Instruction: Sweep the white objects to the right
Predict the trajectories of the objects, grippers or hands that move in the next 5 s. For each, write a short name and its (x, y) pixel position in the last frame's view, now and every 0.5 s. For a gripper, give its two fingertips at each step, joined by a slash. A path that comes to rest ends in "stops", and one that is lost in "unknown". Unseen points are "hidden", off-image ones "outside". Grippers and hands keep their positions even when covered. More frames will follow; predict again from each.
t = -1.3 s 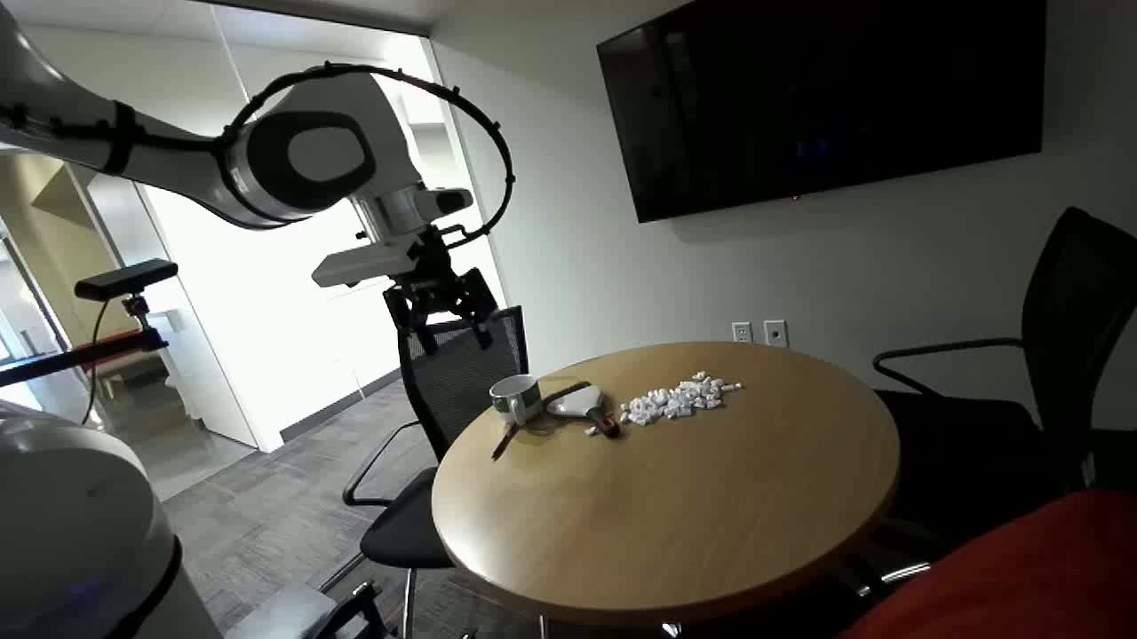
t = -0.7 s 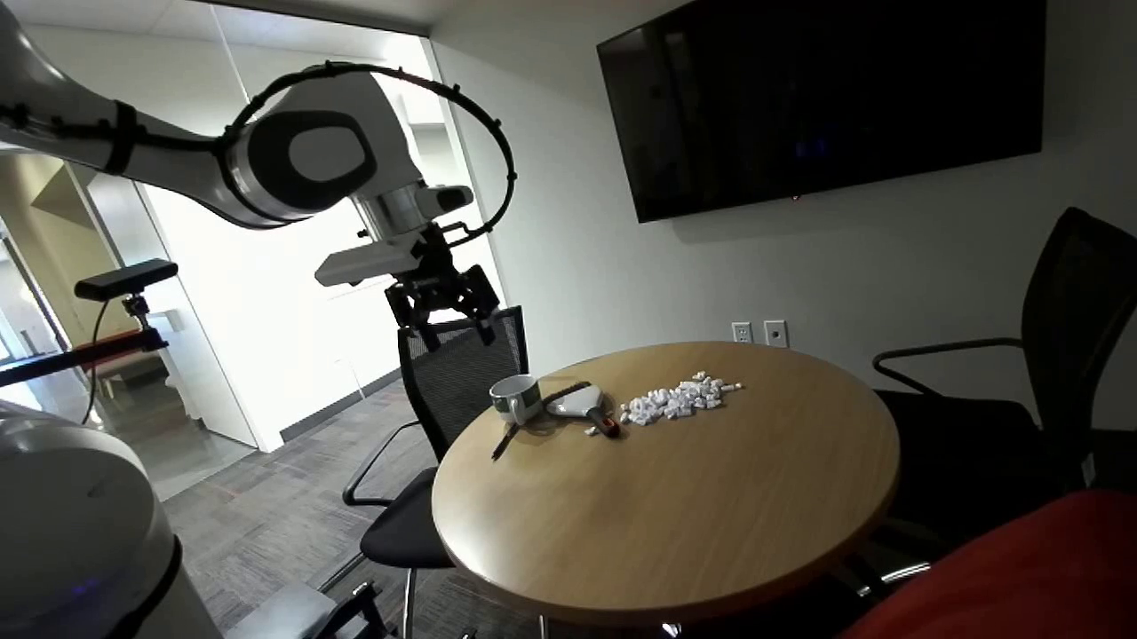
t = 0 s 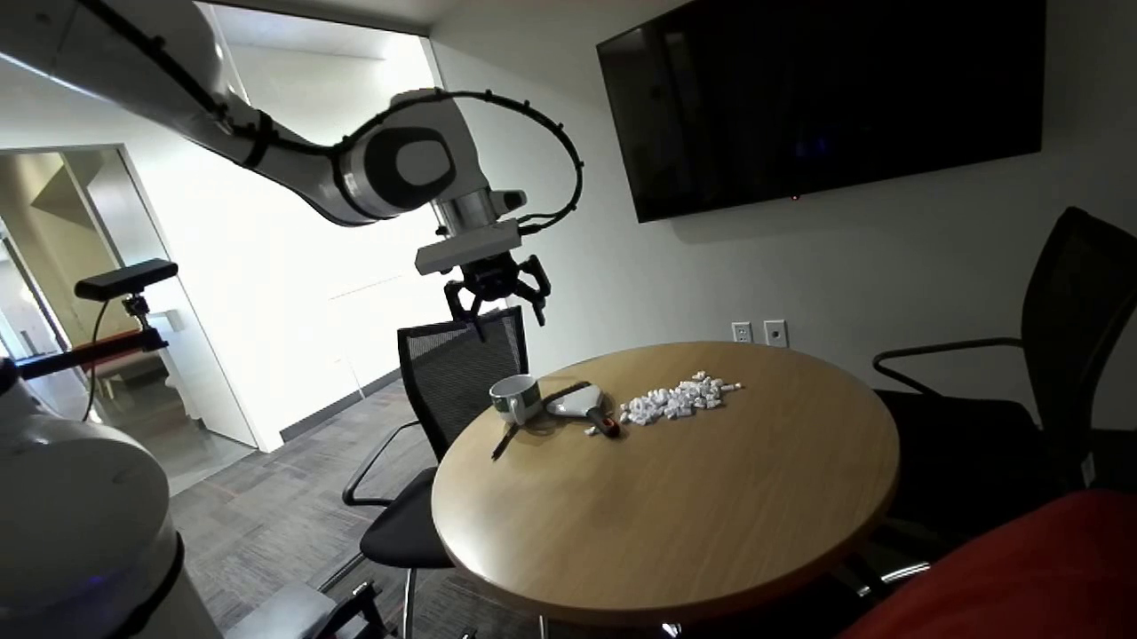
gripper: (541, 323)/(489, 338) (546, 325)/(494, 340) (591, 349)/(544, 365) (612, 372)/(570, 384) (614, 373)/(572, 385) (611, 390)/(573, 405) (619, 398)/(584, 413) (620, 398)/(584, 413) (621, 404)/(587, 418) (620, 410)/(588, 423) (611, 414)/(596, 420)

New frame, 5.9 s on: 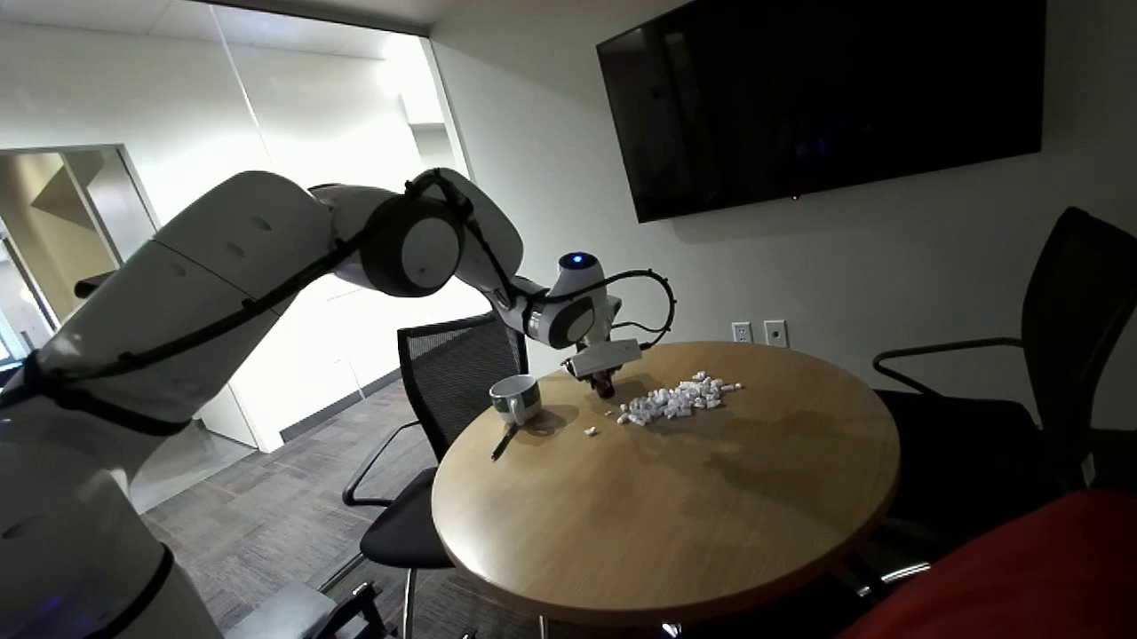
white squeegee with black and orange handle: (585, 367) (623, 349) (651, 349) (665, 358) (680, 367) (683, 376) (672, 385) (653, 392) (634, 399) (663, 350) (680, 352)
gripper: (609, 381)/(595, 386) (637, 363)/(622, 365) (649, 359)/(634, 361) (654, 372)/(639, 371) (668, 376)/(653, 374) (671, 386)/(657, 384) (658, 390)/(645, 388) (637, 394)/(623, 391) (612, 397)/(598, 394) (641, 354)/(627, 352) (670, 354)/(656, 352)

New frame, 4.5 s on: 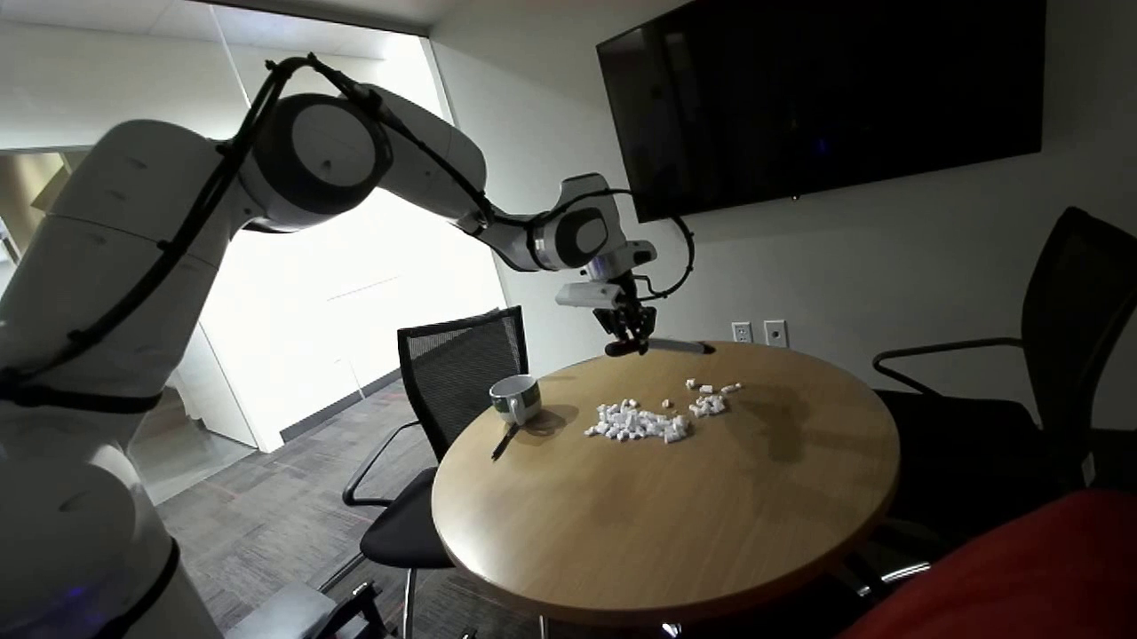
white squeegee with black and orange handle: (664, 346) (681, 353) (697, 359) (702, 369) (698, 380) (678, 386) (658, 392) (625, 402) (644, 378) (694, 365) (710, 378)
pile of small white pieces: (657, 415) (657, 415) (657, 415) (657, 415) (657, 415) (654, 418) (650, 421) (639, 432) stops
gripper: (643, 352)/(629, 350) (672, 355)/(657, 352) (684, 365)/(669, 362) (685, 375)/(671, 372) (681, 383)/(667, 380) (670, 382)/(656, 379) (646, 384)/(632, 382) (604, 396)/(590, 394) (617, 373)/(603, 371) (676, 352)/(663, 349) (687, 378)/(676, 374)

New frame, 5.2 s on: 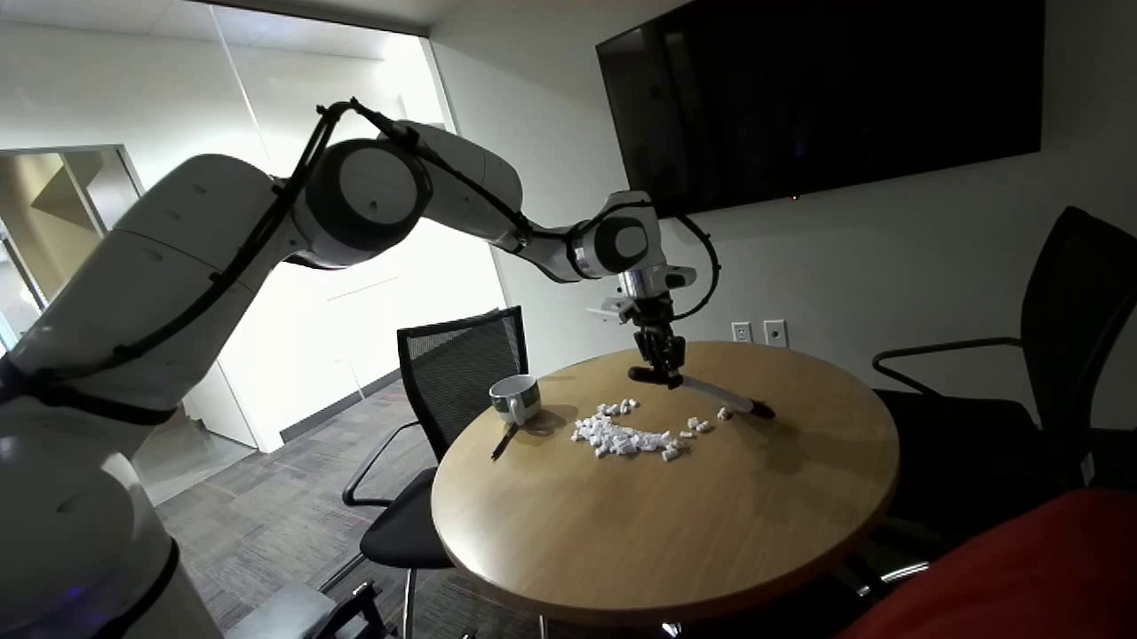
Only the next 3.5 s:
white squeegee with black and orange handle: (704, 390) (654, 402) (647, 387) (712, 364) (740, 396) (756, 423) (753, 431) (751, 437)
gripper: (676, 386)/(665, 382) (629, 400)/(617, 396) (622, 384)/(610, 379) (680, 365)/(668, 359) (726, 399)/(710, 393) (731, 446)/(714, 438) (737, 456)/(707, 446) (709, 413)/(666, 402)

